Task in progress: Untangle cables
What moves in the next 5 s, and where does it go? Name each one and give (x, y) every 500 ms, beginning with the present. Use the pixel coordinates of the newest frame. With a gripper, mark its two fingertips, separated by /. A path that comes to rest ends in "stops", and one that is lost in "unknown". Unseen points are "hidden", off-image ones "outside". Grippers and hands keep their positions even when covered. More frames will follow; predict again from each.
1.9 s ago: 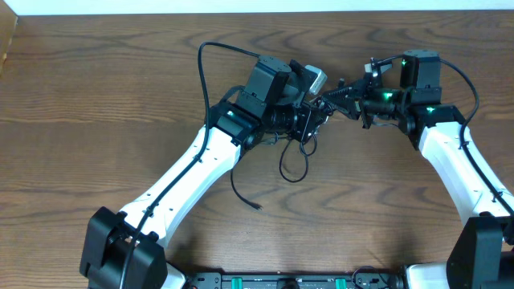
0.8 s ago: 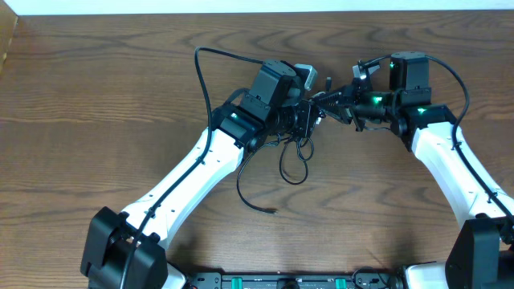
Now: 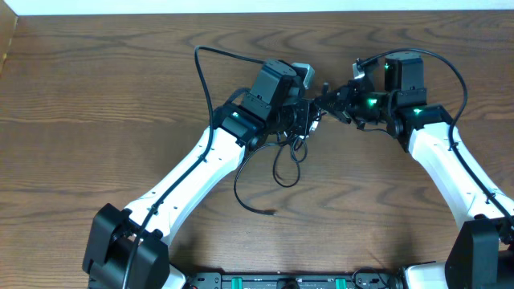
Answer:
black cable: (288, 144) (284, 140) (281, 137) (279, 134) (276, 131) (276, 130) (277, 131) (282, 133) (291, 139) (296, 142) (297, 143)
white cable: (309, 120) (307, 116) (304, 115) (301, 114) (298, 114) (297, 113) (298, 113) (301, 116) (312, 123) (317, 126) (316, 126)
robot's left gripper: (313, 111)/(315, 111) (309, 107)/(310, 107) (309, 106)/(310, 107) (308, 105)/(309, 105) (303, 98)/(304, 98) (303, 98)/(304, 98) (305, 98)/(307, 98) (306, 99)/(307, 99) (284, 96)/(320, 99) (277, 92)/(314, 96) (261, 88)/(297, 89)
robot's right gripper: (315, 102)/(315, 102) (327, 94)/(327, 94) (316, 105)/(324, 112) (312, 110)/(321, 115) (305, 118)/(314, 118) (298, 114)/(302, 113) (301, 108)/(308, 105) (304, 109)/(304, 109) (327, 112)/(327, 112) (327, 117)/(327, 117) (331, 118)/(331, 118)

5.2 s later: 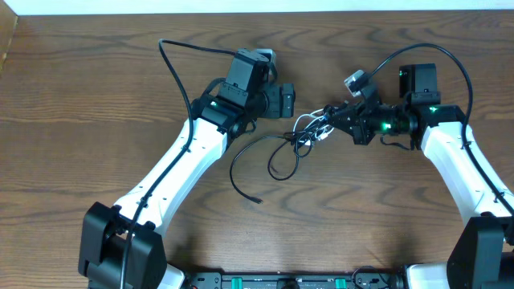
white cable: (316, 126) (320, 120) (325, 112) (320, 119) (320, 122) (319, 125) (319, 127) (318, 127) (317, 130) (314, 134) (311, 139)
robot's left gripper: (258, 94)/(294, 97) (297, 106)/(322, 124) (315, 115)/(330, 137) (289, 98)/(317, 118) (296, 99)/(325, 121) (296, 98)/(325, 121) (296, 98)/(325, 120) (296, 98)/(325, 120) (297, 97)/(326, 119) (301, 92)/(329, 115) (296, 91)/(326, 113)
robot's right gripper: (329, 120)/(329, 120) (330, 117)/(330, 117) (335, 112)/(335, 112) (329, 114)/(329, 114) (327, 116)/(327, 116) (327, 117)/(327, 117) (327, 118)/(327, 118) (326, 118)/(326, 118) (323, 120)/(323, 120) (321, 125)/(321, 125) (315, 129)/(315, 129)

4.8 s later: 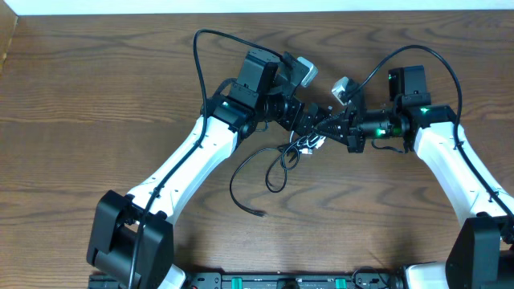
robot's left gripper: (298, 91)/(327, 114) (282, 87)/(314, 105) (265, 85)/(298, 96) (286, 105)/(311, 122) (291, 106)/(314, 127) (293, 102)/(318, 124) (289, 95)/(317, 114) (290, 101)/(317, 119) (297, 104)/(322, 124) (291, 99)/(318, 118) (292, 99)/(319, 118)
robot's right gripper: (314, 129)/(314, 129) (321, 127)/(321, 127) (325, 125)/(325, 125) (325, 121)/(325, 121) stops

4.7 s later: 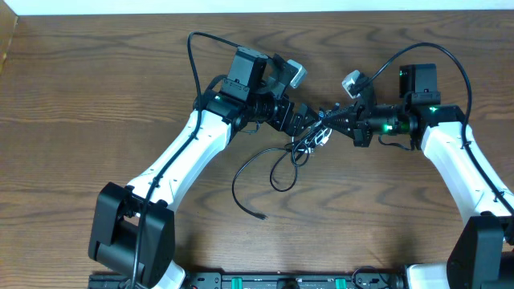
black cable: (298, 149) (298, 149) (298, 149) (298, 148) (299, 148) (299, 147) (300, 145) (302, 145) (310, 158) (331, 181) (331, 181)
white cable: (316, 136) (316, 136) (317, 136) (318, 135) (319, 134) (319, 132) (319, 129) (321, 129) (326, 137) (349, 161) (349, 161)
robot's left gripper: (291, 99)/(318, 118) (294, 98)/(320, 118) (294, 98)/(320, 117) (295, 99)/(320, 118) (314, 108)/(338, 131) (310, 111)/(335, 132) (270, 89)/(293, 102) (277, 93)/(300, 107) (281, 95)/(304, 110) (275, 101)/(299, 115) (287, 115)/(306, 133)
robot's right gripper: (324, 121)/(324, 121) (324, 121)/(324, 121) (324, 121)/(324, 121) (323, 121)/(323, 121) (325, 120)/(325, 120) (324, 119)/(324, 119) (331, 117)/(331, 117) (330, 110)/(330, 110) (316, 111)/(316, 111) (329, 123)/(332, 124) (361, 160)/(384, 162)

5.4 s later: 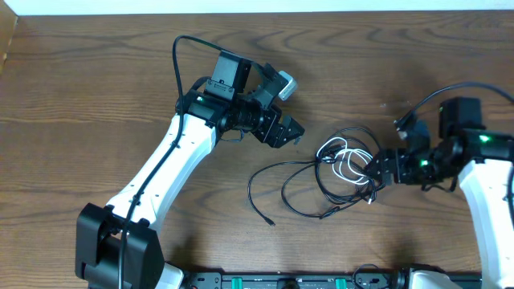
black cable: (331, 181) (331, 181) (331, 181) (331, 181) (327, 177) (334, 163) (327, 143) (310, 133) stops
white cable: (349, 161) (349, 161) (349, 161) (349, 161) (346, 158) (353, 143) (346, 123) (330, 117) (330, 121) stops
robot's right gripper: (364, 173)/(393, 175) (353, 198)/(374, 201) (354, 192)/(376, 194) (364, 195)/(377, 195) (367, 192)/(367, 192) (380, 168)/(380, 168) (367, 148)/(367, 148) (342, 148)/(342, 148) (340, 144)/(355, 157) (347, 146)/(364, 153) (339, 143)/(358, 145)

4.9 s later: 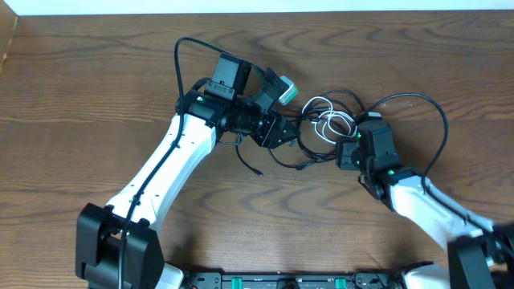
black cable: (310, 136) (310, 136) (309, 136) (311, 136) (312, 136) (318, 135) (316, 129) (324, 151) (324, 150) (324, 150) (320, 147)
white cable: (330, 122) (331, 122) (329, 123) (331, 123) (332, 123) (337, 120) (333, 116) (346, 140) (345, 139) (344, 139) (341, 135)
robot's left gripper: (288, 122)/(299, 134) (288, 123)/(299, 135) (288, 123)/(299, 135) (288, 123)/(299, 135) (288, 123)/(299, 135) (287, 122)/(299, 134) (300, 127)/(309, 140) (312, 129)/(317, 142) (290, 125)/(301, 137) stops
robot's right gripper: (338, 144)/(358, 145) (345, 139)/(351, 140) (341, 142)/(344, 143) (342, 148)/(342, 148) (347, 144)/(347, 144) (356, 130)/(356, 130) (336, 96)/(336, 96) (330, 100)/(330, 100) (339, 148)/(363, 154) (343, 166)/(364, 170) (350, 166)/(350, 166)

